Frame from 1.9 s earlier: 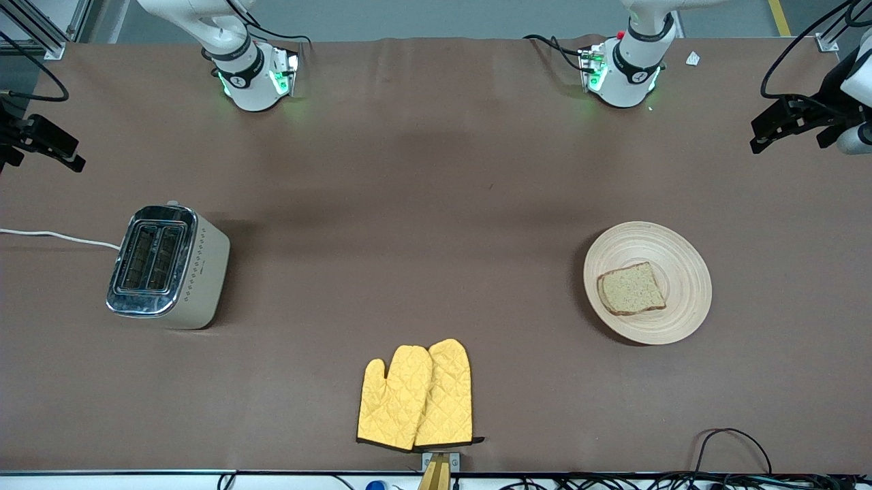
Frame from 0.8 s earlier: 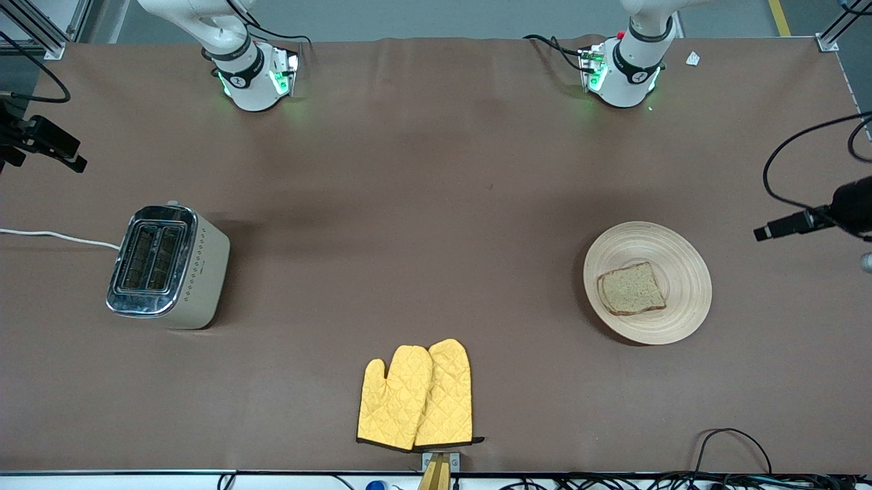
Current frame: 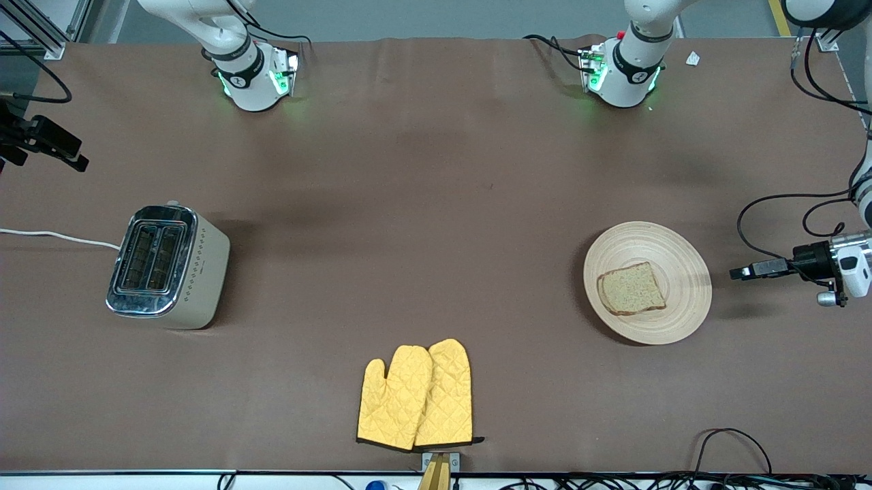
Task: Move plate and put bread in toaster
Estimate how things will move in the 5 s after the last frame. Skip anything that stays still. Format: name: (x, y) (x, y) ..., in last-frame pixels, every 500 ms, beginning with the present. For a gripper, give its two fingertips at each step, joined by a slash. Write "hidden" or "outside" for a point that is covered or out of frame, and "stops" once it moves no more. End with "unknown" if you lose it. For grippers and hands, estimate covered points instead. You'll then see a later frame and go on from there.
round wooden plate: (647, 283) (647, 283) (643, 282) (638, 282) (592, 280) (499, 281) (413, 279) (372, 275) stops
slice of bread: (631, 290) (631, 290) (626, 289) (621, 289) (574, 285) (481, 287) (397, 286) (357, 282) stops
robot's left gripper: (732, 276)/(742, 277) (712, 285)/(718, 289) (696, 284)/(699, 288) (689, 283)/(689, 284) (646, 287)/(646, 288) (555, 290)/(556, 291) (452, 283)/(454, 284) (414, 276)/(416, 277) (418, 287)/(431, 290) (484, 309)/(512, 311) (623, 315)/(658, 314)
robot's right gripper: (26, 161)/(83, 167) (27, 161)/(83, 167) (27, 161)/(83, 167) (27, 161)/(83, 167) (27, 161)/(83, 167) (27, 161)/(84, 167) (27, 161)/(84, 167) (27, 161)/(84, 167) (28, 161)/(84, 167) (63, 182)/(114, 186) (192, 220)/(232, 221)

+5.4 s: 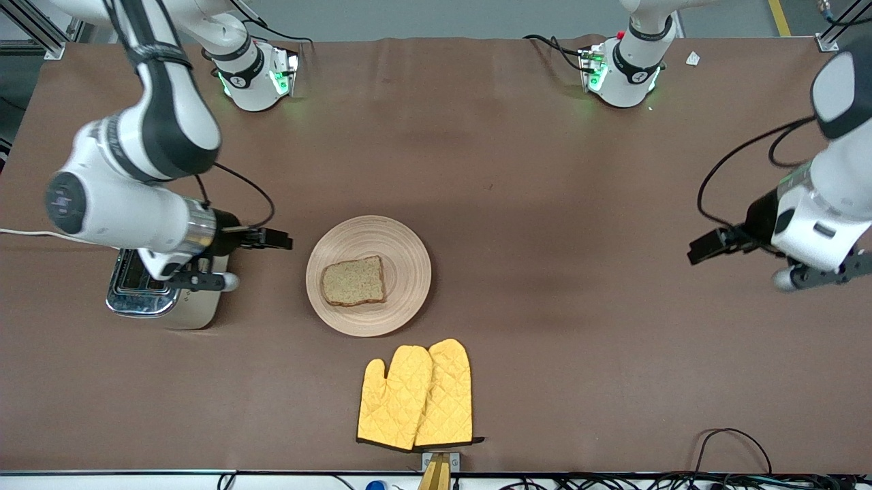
robot's left gripper: (692, 260)/(739, 250) (741, 199)/(795, 183) (777, 143)/(838, 132) (759, 164)/(817, 155) (746, 169)/(802, 161) (747, 165)/(805, 157) (745, 166)/(802, 159) (746, 167)/(803, 160) (742, 170)/(800, 163) (737, 180)/(794, 174) (737, 183)/(793, 177)
robot's right gripper: (252, 243)/(289, 244) (296, 258)/(332, 257) (306, 281)/(340, 269) (308, 282)/(339, 267) (313, 281)/(337, 270) (317, 284)/(337, 275) (317, 285)/(338, 277) (323, 283)/(339, 277) stops

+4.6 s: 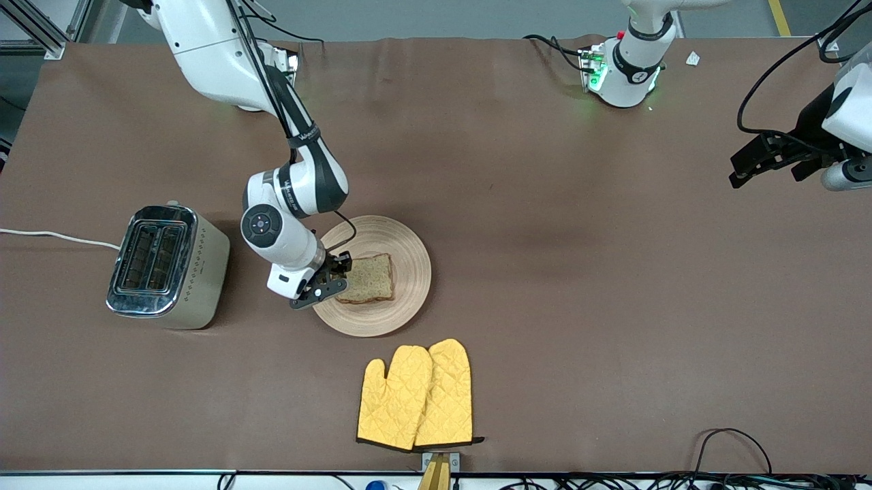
slice of bread: (362, 279) (362, 279) (362, 279) (362, 279) (362, 279) (366, 274) (335, 257) (282, 248) (192, 245) (124, 244) (113, 244)
robot's left gripper: (736, 182)/(792, 176) (738, 183)/(794, 177) (752, 183)/(809, 175) (753, 183)/(811, 174) (748, 186)/(805, 178) stops
robot's right gripper: (327, 282)/(343, 275) (326, 283)/(342, 277) (328, 285)/(344, 278) (334, 283)/(340, 281) (336, 282)/(337, 282) (338, 275)/(339, 275) (309, 253)/(310, 253) (255, 234)/(257, 234) (145, 228)/(147, 228) (64, 231)/(67, 231) (90, 241)/(92, 241)

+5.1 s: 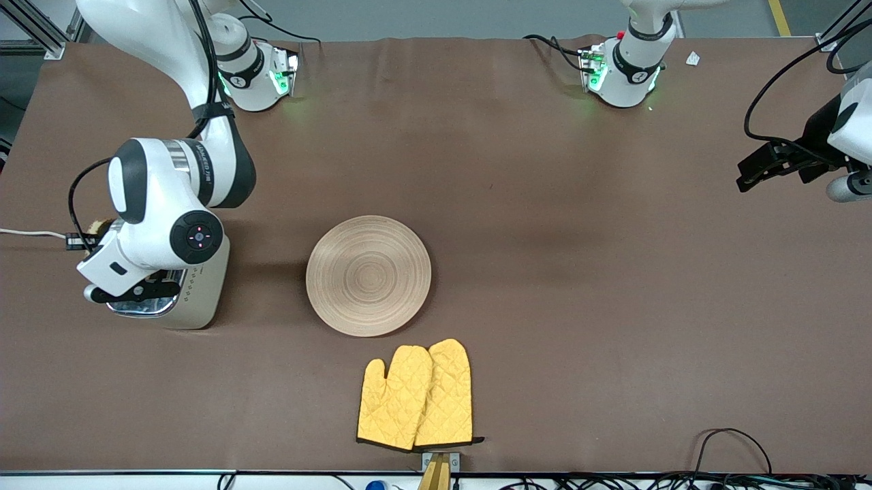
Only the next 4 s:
slice of bread: (112, 244) (127, 252) (137, 256) (145, 260) (150, 262) stops
robot's right gripper: (92, 242)/(94, 242) (112, 246)/(114, 246) (126, 250)/(128, 250) (135, 251)/(137, 252) (127, 252)/(147, 255) (120, 248)/(169, 260) (107, 233)/(155, 253) (36, 171)/(91, 189) outside/(41, 154)

